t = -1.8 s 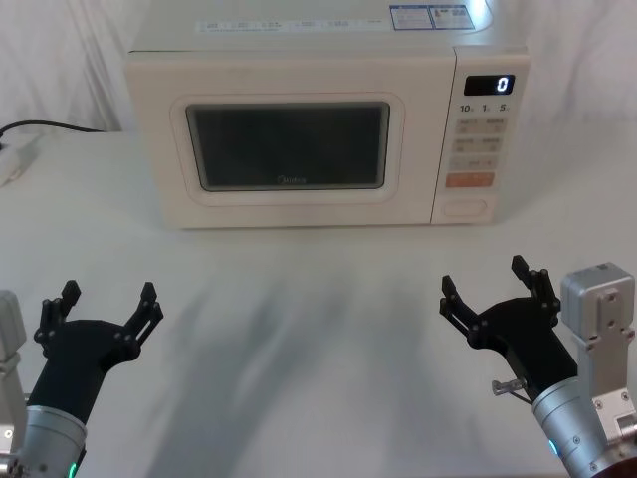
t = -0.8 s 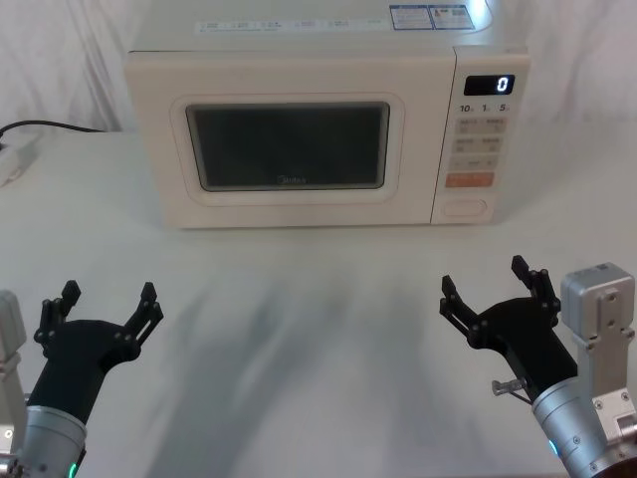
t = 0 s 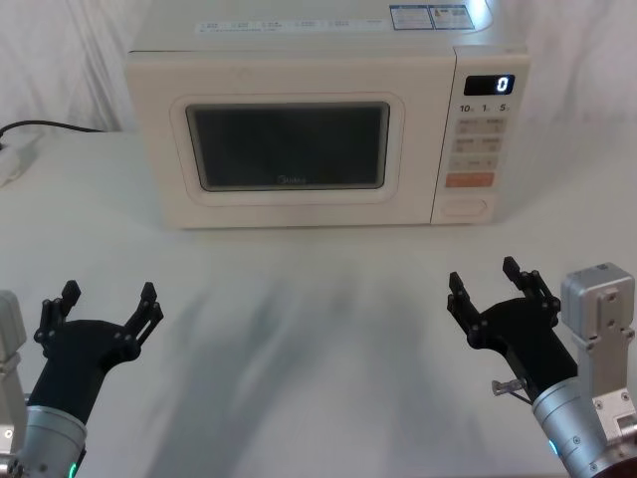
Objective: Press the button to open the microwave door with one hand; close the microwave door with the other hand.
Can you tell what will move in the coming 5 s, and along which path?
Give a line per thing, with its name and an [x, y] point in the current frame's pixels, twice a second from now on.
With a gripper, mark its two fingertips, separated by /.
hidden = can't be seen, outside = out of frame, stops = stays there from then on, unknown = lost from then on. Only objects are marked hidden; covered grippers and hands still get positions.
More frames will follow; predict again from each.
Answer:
robot's right gripper: [454, 275]/[505, 262] [470, 272]/[491, 267] [482, 273]/[484, 272] [482, 273]/[484, 272] [486, 263]/[488, 263] [482, 253]/[484, 252] [478, 228]/[480, 228] [470, 221]/[471, 221] [470, 214]/[472, 214] [466, 210]/[468, 209] [470, 207]/[472, 206]

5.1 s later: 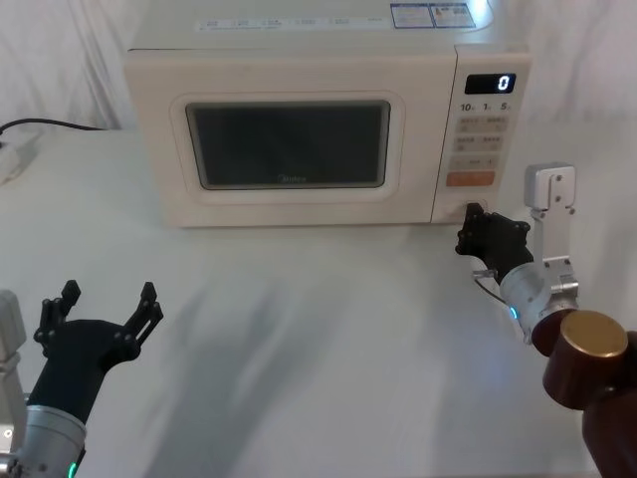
cream microwave door with window: [295, 142] [295, 142] [295, 142] [295, 142] [295, 142] [295, 142] [275, 187] [244, 212] [210, 232] [197, 240] [197, 240]
robot's right gripper: [470, 207]/[472, 206] [470, 205]/[471, 205] [470, 202]/[471, 202] [467, 197]/[469, 197] [468, 195]/[469, 195] [469, 193]/[471, 193] [468, 193]/[469, 193] [469, 199]/[471, 199] [473, 212]/[475, 212] [480, 221]/[481, 221] [477, 231]/[479, 231]

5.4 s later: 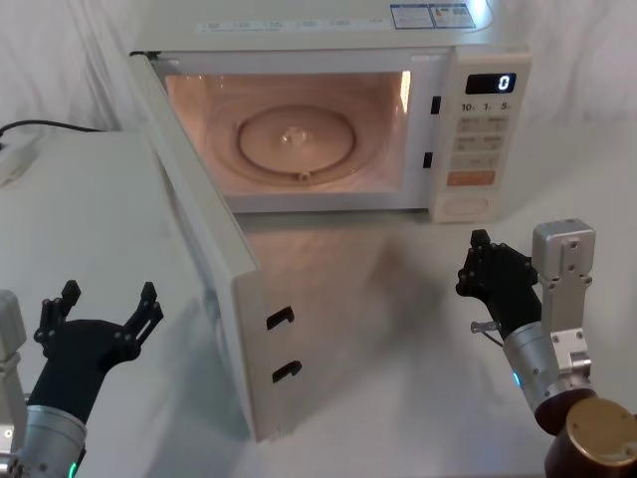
cream microwave door with window: [197, 240] [197, 240] [197, 240] [197, 240] [197, 240] [197, 240] [197, 240] [197, 240] [197, 240] [203, 238] [230, 227]
robot's left gripper: [81, 292]/[152, 293] [81, 292]/[152, 293] [81, 292]/[152, 293] [86, 291]/[148, 293] [101, 292]/[132, 292] [114, 296]/[116, 296] [119, 288]/[121, 289] [129, 250]/[131, 251] [153, 216]/[156, 216] [176, 189]/[178, 190] [205, 177]/[208, 177]

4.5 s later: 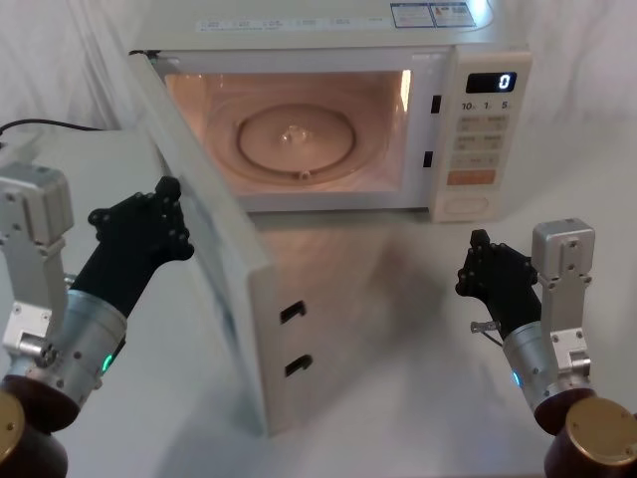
cream microwave door with window: [203, 238] [230, 227] [258, 208] [278, 190] [289, 174] [292, 165] [295, 156] [296, 151] [296, 148] stops
robot's left gripper: [176, 189]/[178, 190] [205, 177]/[208, 177] [244, 165]/[246, 165] [280, 151]/[282, 151] [301, 135]/[303, 135] [316, 128]/[318, 129] [327, 116]/[329, 117] [326, 97]/[328, 97] [320, 88]/[321, 88] stops

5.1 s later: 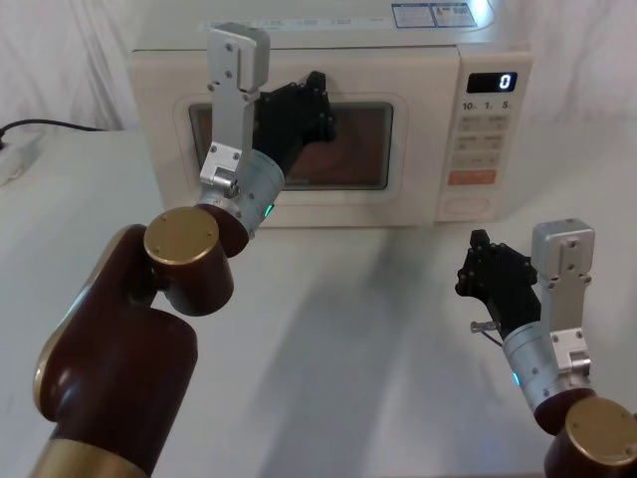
robot's left gripper: [322, 86]/[324, 86] [324, 86]/[326, 86] [327, 84]/[329, 85] [303, 117]/[304, 117] [234, 178]/[236, 178] [185, 245]/[187, 245] [181, 257]/[183, 257] [180, 257]/[182, 257] [180, 257]/[182, 257] [179, 256]/[184, 256] [167, 252]/[200, 254]
robot's right gripper: [476, 234]/[478, 234] [476, 234]/[478, 234] [476, 234]/[478, 234] [476, 234]/[478, 234] [476, 234]/[478, 234] [476, 234]/[478, 234] [476, 234]/[478, 234] [476, 234]/[478, 234] [468, 233]/[484, 231] [453, 233]/[498, 227] [445, 235]/[506, 227]

